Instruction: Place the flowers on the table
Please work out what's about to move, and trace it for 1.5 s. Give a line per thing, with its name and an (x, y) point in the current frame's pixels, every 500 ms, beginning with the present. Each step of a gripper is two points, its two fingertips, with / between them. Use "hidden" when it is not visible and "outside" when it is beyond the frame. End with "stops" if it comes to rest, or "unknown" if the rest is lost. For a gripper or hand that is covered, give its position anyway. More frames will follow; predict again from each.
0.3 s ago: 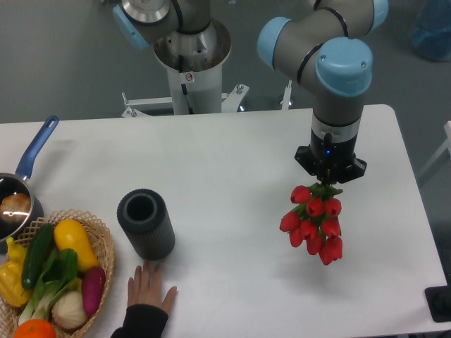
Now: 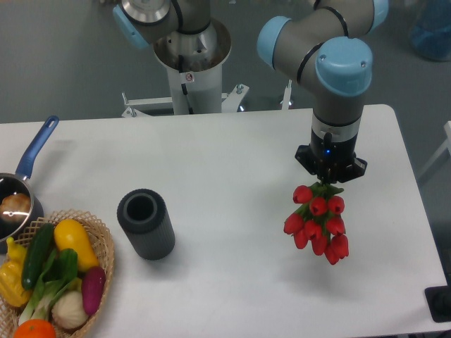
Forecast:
red tulip bouquet: (319, 220) (305, 230) (275, 243) (278, 244)
black robot gripper: (323, 184)/(330, 185) (314, 196)/(320, 198) (294, 208)/(304, 211) (287, 204)/(326, 218)

